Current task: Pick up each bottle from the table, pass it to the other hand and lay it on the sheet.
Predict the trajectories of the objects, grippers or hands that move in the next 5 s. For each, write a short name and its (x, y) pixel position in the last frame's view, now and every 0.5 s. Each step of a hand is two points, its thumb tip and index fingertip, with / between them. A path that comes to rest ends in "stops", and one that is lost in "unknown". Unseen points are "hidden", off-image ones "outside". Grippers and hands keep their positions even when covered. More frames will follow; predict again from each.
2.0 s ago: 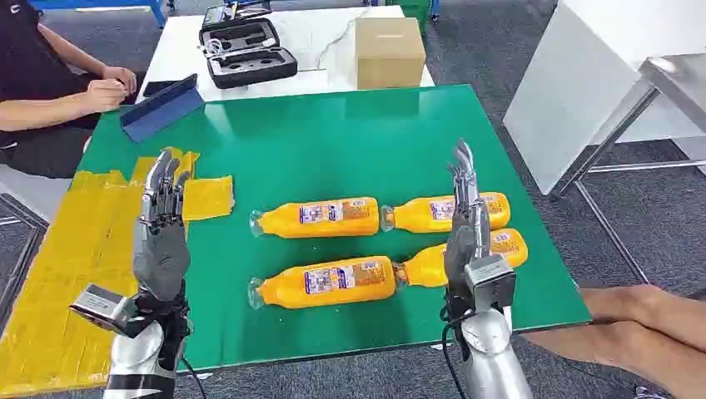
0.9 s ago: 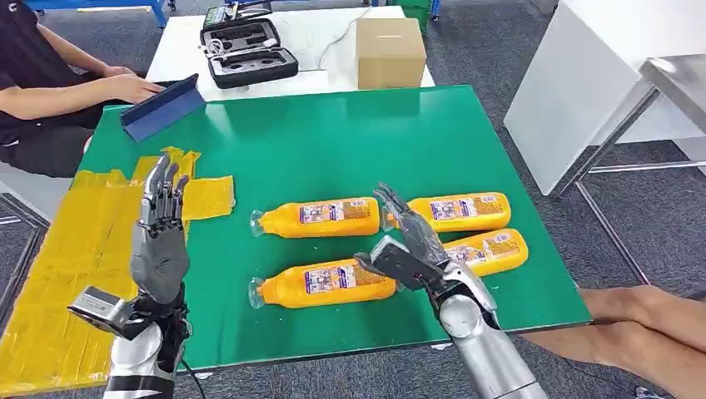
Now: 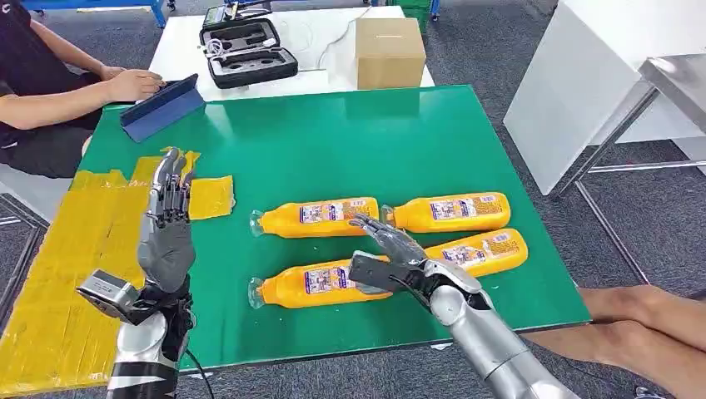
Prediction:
orange bottle: (324, 283) (323, 282) (320, 281) (330, 274) (341, 268) (351, 261) (330, 233) (309, 205) (277, 207) (238, 229) (208, 234)
orange bottle: (463, 258) (463, 258) (463, 258) (471, 257) (479, 256) (487, 255) stops
left robot hand: (151, 190)/(174, 149) (157, 184)/(181, 143) (161, 183)/(185, 142) (164, 180)/(188, 140) (167, 178)/(190, 137) (170, 175)/(193, 134) (183, 193)/(204, 157) (197, 211)/(215, 179) (212, 228)/(222, 190) (228, 245)/(226, 195) (233, 246)/(218, 193)
right robot hand: (357, 289)/(355, 215) (351, 294)/(343, 225) (347, 300)/(334, 234) (359, 296)/(347, 235) (371, 292)/(360, 237) (383, 288)/(373, 238) (359, 271)/(358, 217) (335, 254)/(343, 196) (307, 259)/(315, 200) (276, 278)/(280, 222) (266, 280)/(271, 223)
person's right-side hand: (116, 76)/(131, 84) (87, 82)/(95, 90) (89, 82)/(97, 91) (92, 83)/(101, 93) stops

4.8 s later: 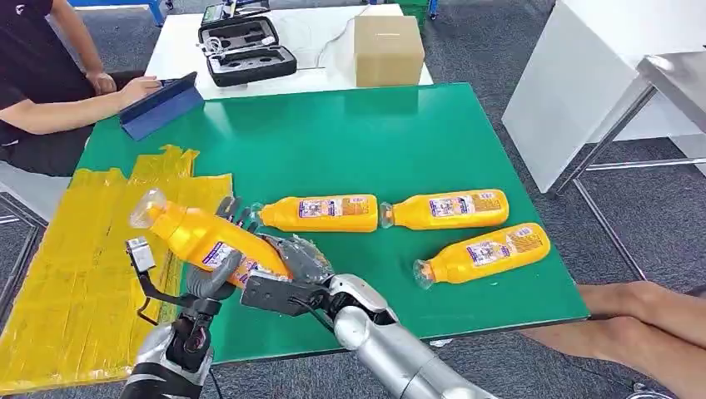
orange bottle: (215, 242) (198, 221) (181, 200) (158, 190) (171, 207) (185, 225) (195, 235) (207, 246) (210, 245) (165, 227) (110, 206)
left robot hand: (238, 255)/(228, 198) (225, 233)/(202, 184) (211, 212)/(176, 170) (189, 209)/(161, 162) (197, 223)/(184, 176) (206, 237)/(206, 191) (213, 245)/(224, 199) (241, 229)/(261, 179) (263, 227)/(292, 174) (271, 229)/(305, 177) (276, 230)/(313, 181)
right robot hand: (257, 290)/(259, 235) (279, 266)/(287, 204) (302, 242)/(316, 174) (323, 220)/(341, 143) (323, 227)/(336, 156) (323, 234)/(331, 168) (327, 240)/(331, 177) (362, 242)/(365, 182) (387, 238)/(391, 186) stops
person's left-side hand: (152, 78)/(163, 83) (152, 78)/(163, 83) (152, 78)/(163, 83) (152, 78)/(163, 83) (119, 96)/(131, 102) (86, 115)/(99, 122) (61, 120)/(72, 126) (96, 163)/(108, 170) (154, 214)/(150, 238) (143, 206)/(138, 233) (116, 183)/(114, 209)

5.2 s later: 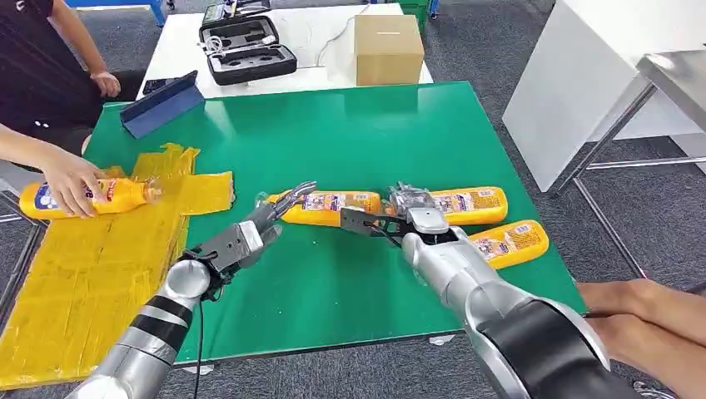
orange bottle: (88, 197) (129, 146) (161, 104) (173, 91) (193, 75) stops
left robot hand: (278, 230)/(317, 183) (281, 233)/(323, 185) (283, 236)/(327, 188) (263, 259)/(303, 206) (223, 291)/(259, 230) (192, 300)/(225, 236) (181, 304)/(215, 238) (181, 300)/(216, 235) (186, 287)/(222, 223) (191, 280)/(226, 217) (196, 273)/(231, 214)
right robot hand: (388, 237)/(392, 186) (384, 237)/(387, 188) (380, 233)/(384, 184) (358, 194)/(364, 125) (371, 197)/(368, 104) (482, 305)/(450, 220) (562, 334)/(535, 242) (574, 302)/(565, 212) (543, 267)/(542, 190) (534, 263)/(524, 192) (518, 268)/(503, 205)
person's left-side hand: (105, 174)/(104, 199) (127, 128)/(140, 155) (144, 88)/(168, 115) (156, 69)/(172, 84) (172, 46)/(185, 56) (168, 41)/(178, 52) (98, 93)/(106, 101) (80, 122)/(90, 127) stops

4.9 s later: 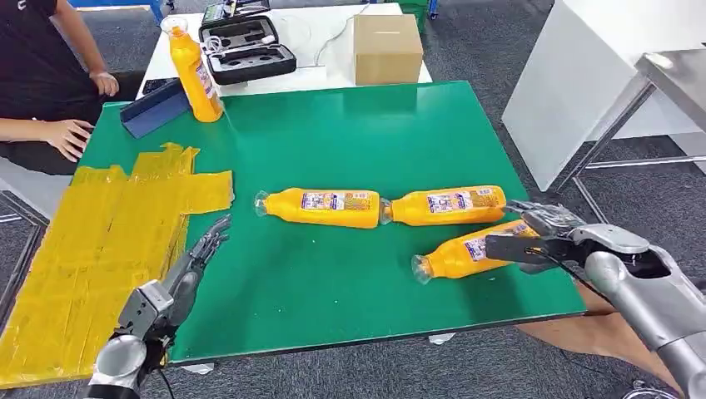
orange bottle: (482, 249) (475, 249) (468, 248) (436, 234) (366, 198) (296, 162) (240, 153) (205, 182) (203, 191) (226, 184) (201, 196)
left robot hand: (195, 273)/(231, 214) (199, 271)/(235, 213) (203, 269)/(239, 211) (213, 258)/(240, 202) (232, 232)/(234, 181) (251, 207)/(229, 160) (258, 193)/(223, 145) (248, 197)/(216, 138) (237, 204)/(218, 168) (240, 207)/(215, 169) (214, 220)/(197, 173)
right robot hand: (521, 268)/(505, 203) (505, 270)/(494, 213) (490, 271)/(483, 222) (455, 259)/(452, 216) (391, 227)/(391, 184) (327, 196)/(329, 152) (278, 188)/(280, 144) (252, 218)/(250, 172) (249, 223)/(244, 179) (249, 237)/(256, 163) (265, 213)/(290, 154)

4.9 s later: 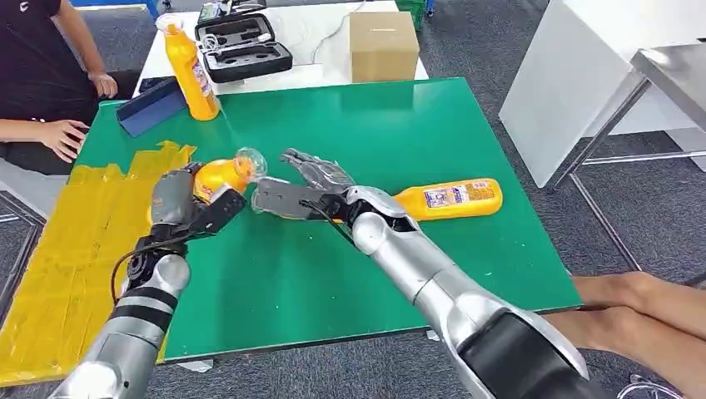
orange bottle: (205, 188) (185, 226) (185, 221) (185, 222) (185, 223) (163, 213) (105, 179) (127, 143) (149, 107) (164, 85) (168, 83)
left robot hand: (216, 215)/(197, 165) (203, 238)/(195, 203) (203, 242)/(206, 194) (216, 242)/(231, 189) (240, 225)/(248, 172) (200, 268)/(221, 208) (181, 280)/(203, 216) (205, 280)/(213, 209) (228, 281)/(222, 202) (244, 280)/(231, 195) (248, 277)/(236, 192)
right robot hand: (256, 209)/(286, 151) (299, 225)/(308, 164) (327, 233)/(329, 171) (350, 238)/(350, 177) (374, 235)/(377, 176) (387, 202)/(393, 137) (463, 211)/(461, 147) (473, 222)/(470, 160) (482, 233)/(478, 173) (485, 238)/(481, 180) (477, 235)/(476, 178)
person's left-side hand: (78, 122)/(89, 128) (78, 120)/(89, 126) (78, 120)/(89, 127) (70, 119)/(78, 124) (111, 166)/(127, 179) (130, 185)/(114, 217) (83, 147)/(78, 174) (108, 117)/(110, 142) (133, 86)/(142, 111) (149, 67)/(161, 90) (145, 67)/(156, 90)

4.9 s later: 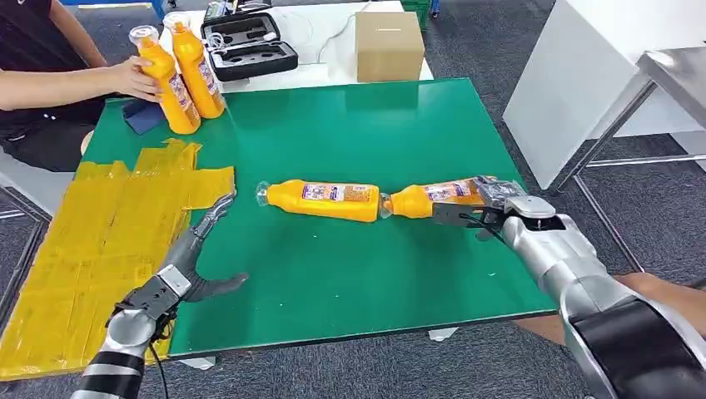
orange bottle: (443, 198) (445, 200) (446, 202) (447, 203) (447, 201) (447, 202) (447, 202) (448, 204) (452, 208) (458, 209) (457, 212)
left robot hand: (247, 277)/(235, 192) (252, 279)/(241, 195) (257, 281)/(247, 198) (260, 284)/(252, 201) (260, 288)/(251, 205) (260, 288)/(251, 205) (262, 288)/(254, 205) (264, 285)/(258, 201) (267, 277)/(263, 196) stops
right robot hand: (479, 236)/(477, 180) (470, 231)/(474, 170) (461, 226)/(472, 161) (456, 220)/(472, 148) (464, 212)/(483, 134) (468, 223)/(486, 160) (465, 229)/(475, 175) (462, 230)/(467, 179) (466, 231)/(471, 185) (473, 231)/(479, 186) (469, 227)/(474, 177)
person's left-side hand: (150, 63)/(161, 87) (124, 85)/(135, 104) (98, 107)/(109, 121) (77, 124)/(88, 134) (79, 122)/(90, 132) (84, 119)/(95, 127) (97, 105)/(108, 114) (144, 60)/(153, 72) (144, 66)/(154, 83) (133, 55)/(145, 74) (225, 80)/(238, 99)
person's right-side hand: (103, 83)/(114, 94) (103, 84)/(114, 95) (104, 86)/(115, 96) (105, 87)/(116, 97) (103, 84)/(114, 95) (101, 82)/(113, 93) (101, 81)/(113, 92) (105, 81)/(116, 91) (116, 71)/(128, 80) (164, 16)/(179, 24) (242, 103)/(284, 105)

